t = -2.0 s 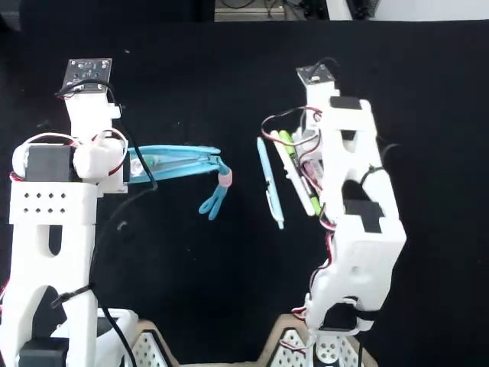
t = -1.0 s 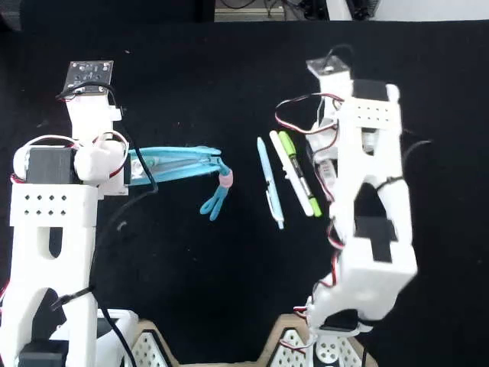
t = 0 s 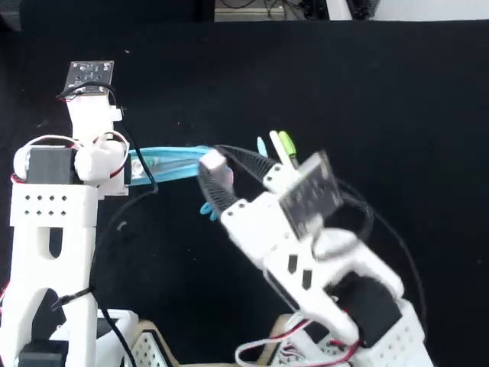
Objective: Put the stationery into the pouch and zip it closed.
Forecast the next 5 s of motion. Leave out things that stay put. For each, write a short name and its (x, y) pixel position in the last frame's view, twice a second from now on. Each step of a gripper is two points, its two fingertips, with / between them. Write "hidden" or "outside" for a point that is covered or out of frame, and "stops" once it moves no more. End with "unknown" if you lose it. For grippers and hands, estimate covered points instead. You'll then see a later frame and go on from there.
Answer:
pink and white eraser: (217, 167) (188, 158) (165, 152) (164, 157) (163, 163) stops
light blue pen: (270, 183) (270, 183) (270, 183) hidden hidden (270, 183) (270, 183) (270, 183) (283, 183) (289, 187) hidden
right gripper: (200, 163)/(216, 147) (173, 154)/(188, 138) (153, 146)/(168, 130) (164, 143)/(182, 124) (176, 140)/(195, 119) (269, 121)/(294, 110) (285, 159)/(314, 152) (264, 167)/(292, 158) (273, 168)/(299, 160) (293, 161)/(318, 154) (278, 164)/(300, 153)

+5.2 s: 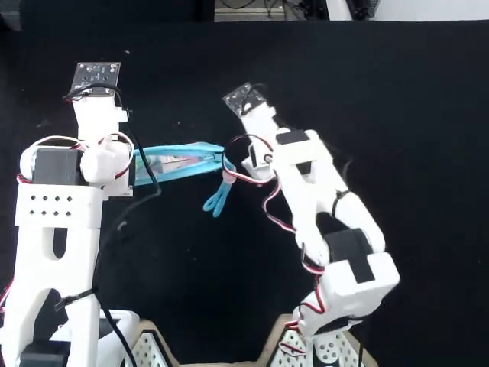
light blue pen: hidden hidden (299, 207) (300, 224) (299, 224) (306, 220) (310, 195) (249, 170) (201, 147) (178, 147) (166, 158)
right gripper: (272, 165)/(293, 152) (274, 170)/(293, 160) (283, 185)/(295, 178) (280, 195)/(289, 191) (278, 193)/(288, 189) (288, 184)/(297, 180) (296, 149)/(309, 144) (241, 135)/(257, 125) (196, 121)/(211, 108) (179, 131)/(196, 114) (176, 156)/(197, 132)

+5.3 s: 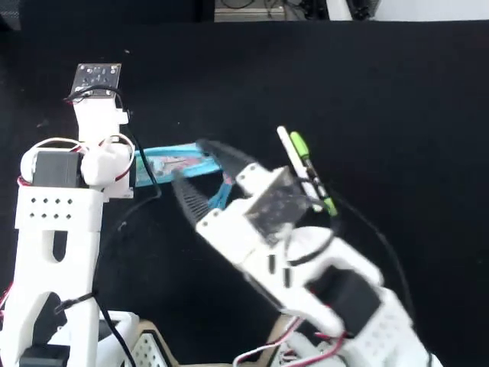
white pen: (300, 169) (300, 169) (300, 169) (300, 169) (300, 169) (299, 170) (298, 186) (296, 229) (296, 230) (293, 228) (258, 200)
right gripper: (174, 171)/(198, 142) (281, 152)/(311, 140) (303, 153)/(333, 146) (288, 148)/(317, 141) (274, 143)/(300, 135) (278, 142)/(296, 136) (278, 159)/(289, 154) (275, 202)/(285, 196) (275, 201)/(285, 196) (273, 199)/(283, 192) (243, 178)/(256, 167)

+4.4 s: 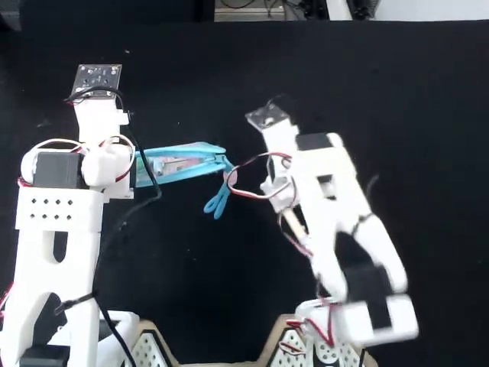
white pen: (300, 233) (265, 205) (230, 178) (202, 163) (178, 156) (169, 165) stops
right gripper: (279, 203)/(289, 197) (249, 182)/(262, 172) (218, 162)/(235, 148) (193, 153)/(209, 138) (172, 151)/(184, 138) (180, 165)/(205, 139) (297, 127)/(328, 120) (296, 139)/(324, 131) (295, 150)/(321, 142) (292, 167)/(314, 159) (288, 186)/(306, 179)

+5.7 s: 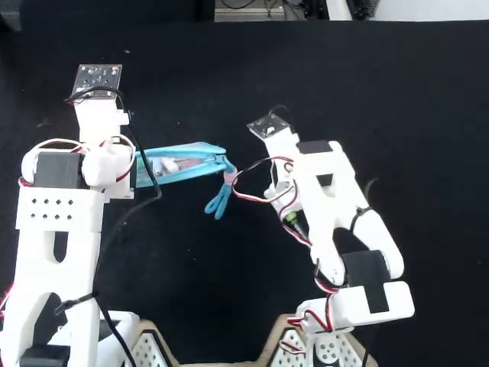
green and black marker: (306, 239) (306, 238) (311, 237) (274, 192) (208, 147) (189, 122) (183, 123) (182, 136) (184, 149) (187, 161) (185, 173)
right gripper: (282, 213)/(293, 207) (282, 212)/(294, 206) (292, 208)/(303, 202) (251, 152)/(270, 142) (185, 116)/(205, 102) (166, 89)/(186, 74) (161, 93)/(181, 77) (161, 115)/(182, 98) (174, 135)/(193, 118) (187, 154)/(205, 138) (192, 176)/(208, 161)

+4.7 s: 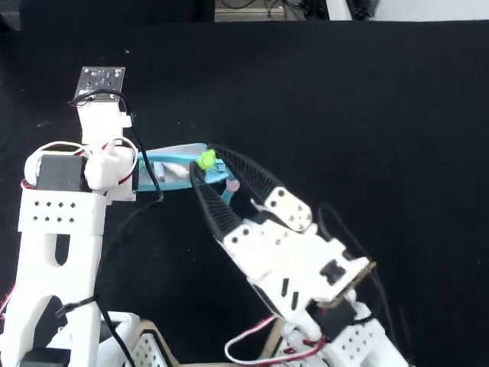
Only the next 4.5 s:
white pen: (175, 169) (176, 168) (178, 167) (182, 167) (182, 168) (184, 172) stops
green and black marker: (188, 166) (183, 175) (178, 172) (164, 168) (164, 169) stops
right gripper: (192, 162)/(209, 146) (191, 182)/(208, 165) (197, 180)/(217, 158) (229, 168)/(250, 145) (237, 194)/(265, 168) (235, 204)/(266, 175) (227, 188)/(259, 161) (225, 184)/(248, 159) (225, 184)/(245, 161) (225, 184)/(244, 162)

